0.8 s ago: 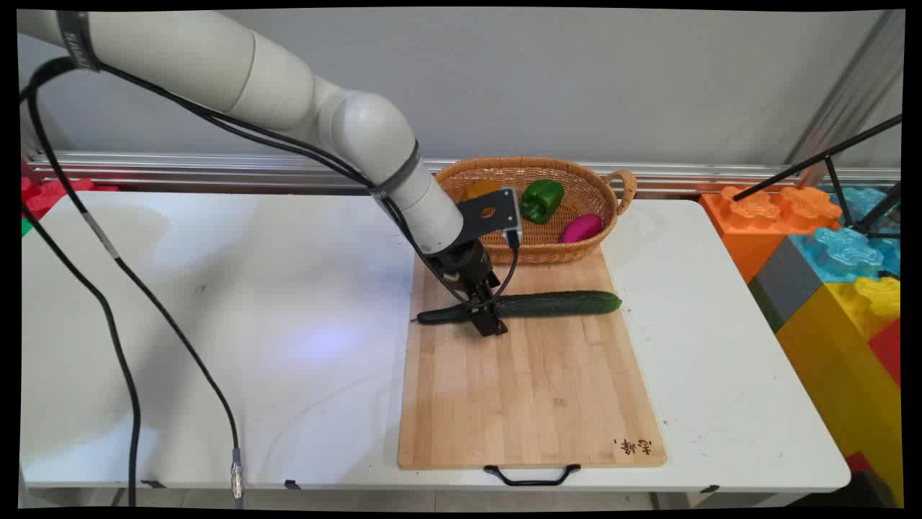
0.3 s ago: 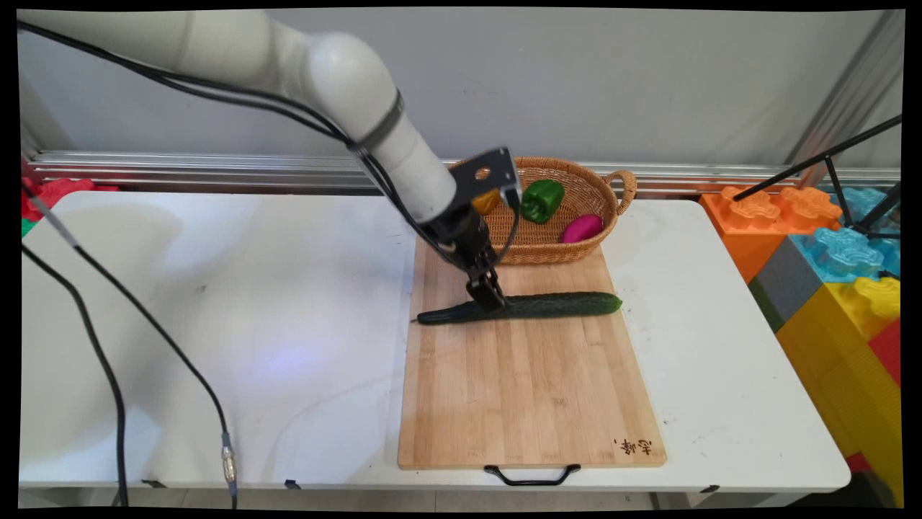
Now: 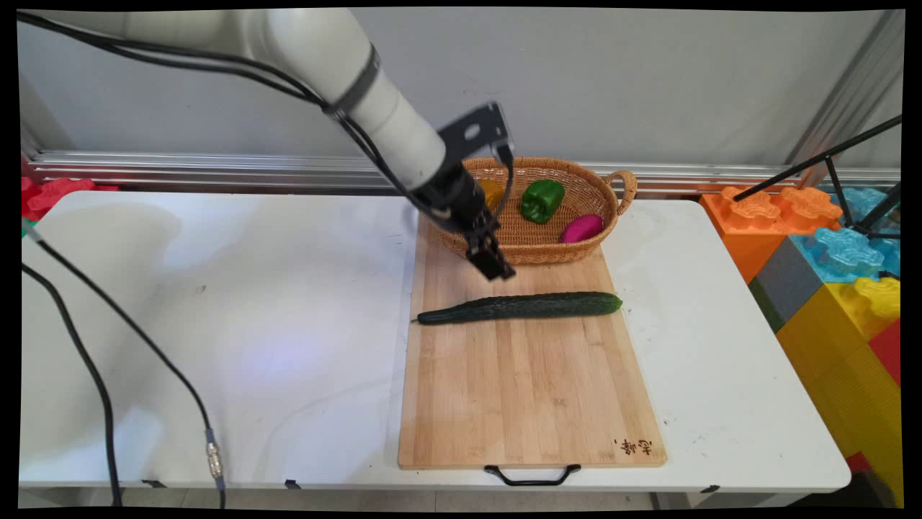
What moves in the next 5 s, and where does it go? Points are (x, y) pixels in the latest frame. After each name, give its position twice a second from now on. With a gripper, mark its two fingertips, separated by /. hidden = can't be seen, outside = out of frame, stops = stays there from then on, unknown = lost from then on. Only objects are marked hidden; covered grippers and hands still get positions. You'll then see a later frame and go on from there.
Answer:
yellow bell pepper: (483, 196) (483, 196) (483, 196) (483, 196) (483, 196) (485, 193) (499, 183) (534, 202) (554, 252) (551, 316) (547, 345)
robot gripper: (497, 278)/(509, 272) (490, 216)/(500, 209) (473, 189)/(480, 182) (490, 197)/(485, 183) (494, 201)/(488, 184) (499, 201)/(492, 182) (515, 193)/(506, 174) (551, 214)/(540, 192) (568, 265)/(559, 242) (561, 331)/(553, 306) (555, 363)/(549, 335)

